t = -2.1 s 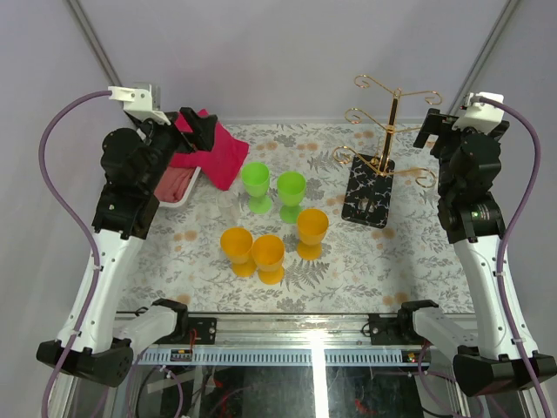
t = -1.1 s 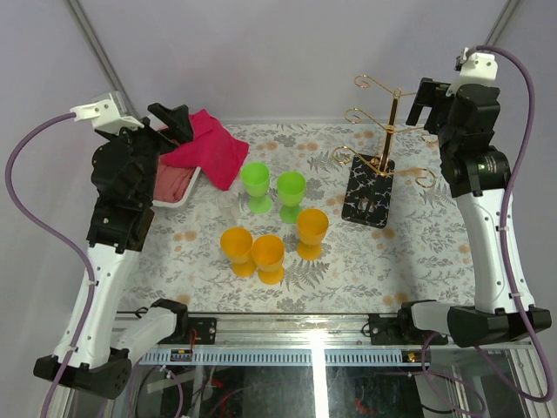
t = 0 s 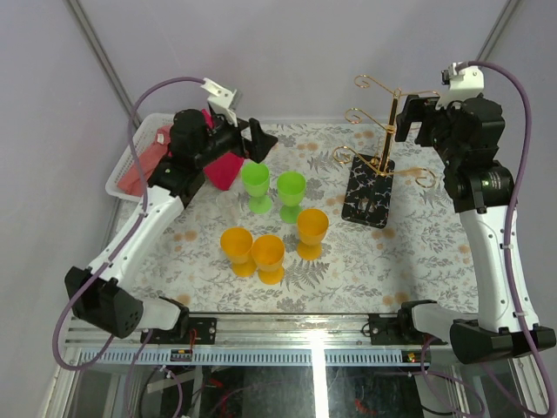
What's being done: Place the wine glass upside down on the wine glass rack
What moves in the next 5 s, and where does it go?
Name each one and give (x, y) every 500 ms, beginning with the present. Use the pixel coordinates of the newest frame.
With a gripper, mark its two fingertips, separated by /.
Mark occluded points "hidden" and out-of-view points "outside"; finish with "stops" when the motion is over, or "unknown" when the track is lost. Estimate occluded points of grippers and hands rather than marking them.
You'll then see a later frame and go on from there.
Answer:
robot's left gripper: (250, 123)/(277, 137) (269, 130)/(292, 147) (281, 156)/(296, 169) (287, 164)/(297, 175) (289, 174)/(292, 178) (289, 174)/(293, 178) (287, 171)/(295, 180) stops
robot's right gripper: (399, 116)/(438, 114) (387, 118)/(423, 116) (386, 115)/(422, 112) (386, 118)/(422, 114) (387, 118)/(423, 114) (380, 125)/(413, 124) (374, 136)/(406, 138) (366, 152)/(396, 156) (362, 159)/(391, 162) (358, 166)/(386, 170) (356, 173)/(383, 177)

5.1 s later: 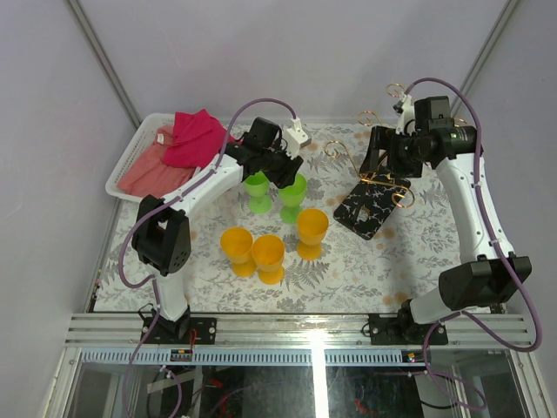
green plastic wine glass: (292, 195) (292, 195) (298, 186) (306, 176) (314, 165) (322, 155) (330, 144) (338, 134) (346, 123) (353, 113) (361, 102)
robot's left gripper: (285, 172)/(293, 182) (285, 174)/(288, 178) (288, 173)/(288, 174) (283, 157)/(283, 158) (261, 97)/(261, 97) (262, 95)/(263, 95) (275, 100)/(276, 100) (288, 108)/(288, 108) (292, 104)/(293, 104) (294, 105)/(295, 106) (282, 106)/(308, 116)
robot's right gripper: (361, 171)/(390, 175) (379, 149)/(412, 152) (384, 122)/(418, 124) (374, 108)/(405, 111) (352, 86)/(373, 90) (342, 65)/(348, 84) (319, 65)/(324, 84) (312, 66)/(316, 82) (312, 69)/(314, 78) (311, 73)/(311, 76) (311, 65)/(311, 68)

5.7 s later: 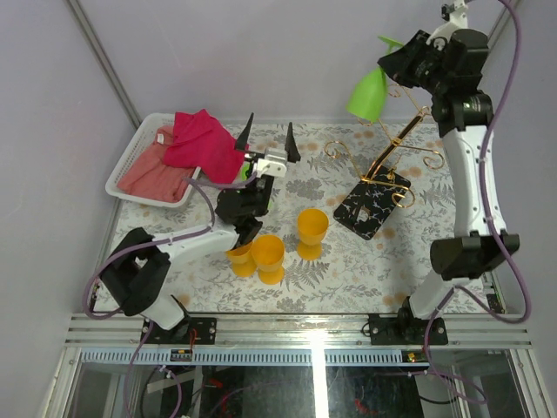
green plastic wine glass: (372, 87) (384, 103) (396, 120) (408, 136) (419, 152) (431, 168) (439, 177) (442, 177) (438, 183) (426, 194) (416, 188)
robot's left gripper: (256, 114)/(291, 122) (239, 77)/(277, 86) (238, 79)/(275, 90) (237, 79)/(272, 91) (232, 79)/(266, 90) (221, 82)/(255, 90) (216, 56)/(251, 60) (212, 47)/(247, 49) (215, 56)/(249, 59) stops
robot's right gripper: (381, 60)/(384, 61) (452, 79)/(456, 79) (486, 124)/(491, 125) (475, 151)/(479, 152) (459, 152)/(463, 153) (444, 157)/(447, 158) (440, 157)/(443, 157) (443, 156)/(446, 156) (443, 171)/(447, 170) (429, 178)/(432, 178) (421, 174)/(425, 174)

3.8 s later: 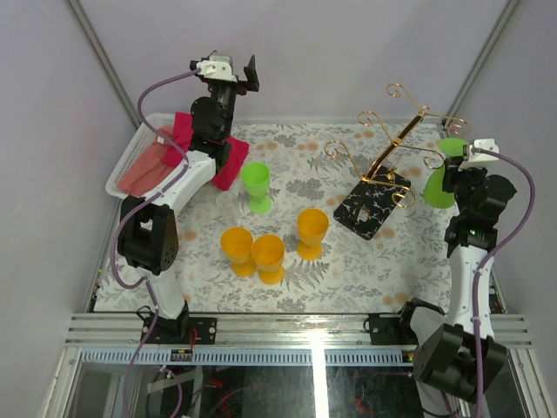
green plastic wine glass: (444, 177) (432, 190) (421, 191) (410, 185) (412, 180) (415, 174) (417, 171) (421, 179) (429, 184) (448, 183) (450, 167)
robot's left gripper: (212, 51)/(248, 54) (216, 57)/(250, 61) (217, 60)/(251, 63) (217, 60)/(251, 63) (217, 59)/(252, 63) (216, 60)/(250, 63) (213, 59)/(246, 62) (211, 58)/(244, 63) (264, 51)/(285, 75) (274, 54)/(292, 80) (279, 56)/(297, 83)
robot's right gripper: (447, 159)/(451, 159) (435, 179)/(439, 179) (424, 176)/(428, 175) (415, 170)/(419, 170) (419, 166)/(423, 166) (423, 161)/(427, 161) (424, 157)/(428, 157) (425, 164)/(429, 164) (428, 169)/(431, 169) (457, 180)/(461, 180) (467, 131)/(471, 131)

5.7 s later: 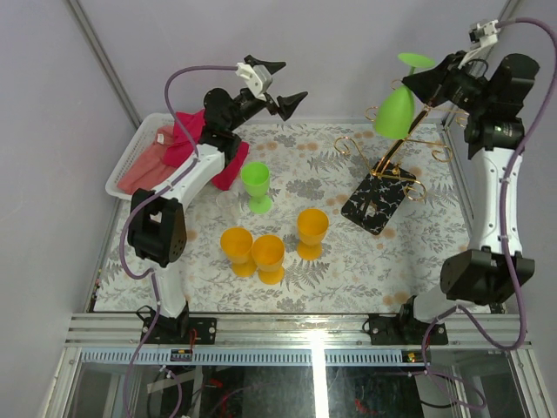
green plastic wine glass: (399, 103) (376, 111) (354, 119) (342, 125) (342, 127) (344, 128) (346, 127) (347, 127) (347, 128) (346, 127) (346, 118)
robot's left gripper: (283, 62)/(304, 88) (295, 69)/(311, 91) (303, 76)/(314, 94) (308, 79)/(318, 95) (307, 72)/(317, 87) (315, 74)/(322, 86) (322, 84)/(323, 85) (321, 85)/(322, 86) (318, 86)/(319, 87) (316, 86)/(316, 88) (308, 77)/(317, 91)
robot's right gripper: (403, 79)/(405, 78) (362, 90)/(362, 90) (338, 94)/(338, 94) (333, 101)/(332, 101) (333, 103)/(332, 103) (333, 103)/(332, 103) (333, 103)/(332, 103) (333, 104)/(332, 103) (331, 104)/(331, 104) (330, 104)/(329, 104) (327, 105)/(326, 105)

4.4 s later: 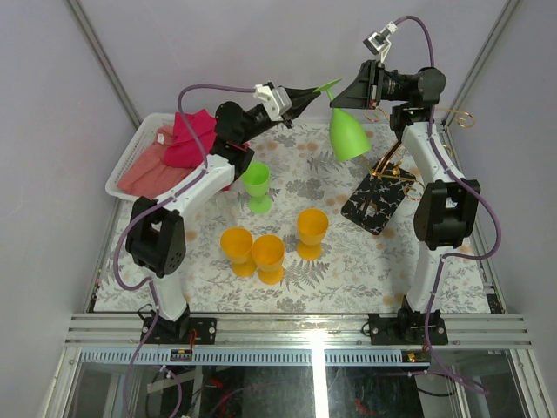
green plastic wine glass: (346, 129) (346, 120) (345, 111) (345, 102) (366, 118) (394, 126) (425, 151) (448, 171) (448, 174) (448, 177) (448, 170)
robot's left gripper: (316, 87)/(316, 87) (310, 79)/(316, 88) (304, 79)/(315, 95) (302, 83)/(313, 99) (297, 78)/(312, 98) (291, 73)/(311, 97) (289, 71)/(310, 95) (270, 58)/(300, 84) (239, 47)/(273, 65) (203, 41)/(240, 46) (199, 50)/(236, 53)
robot's right gripper: (330, 104)/(329, 104) (327, 105)/(326, 105) (329, 98)/(328, 98) (334, 74)/(334, 73) (353, 74)/(355, 73) (392, 96)/(395, 95) (443, 112)/(447, 112) (470, 146)/(474, 147) (462, 156)/(465, 157) (456, 154)/(459, 154) (456, 148)/(459, 148)

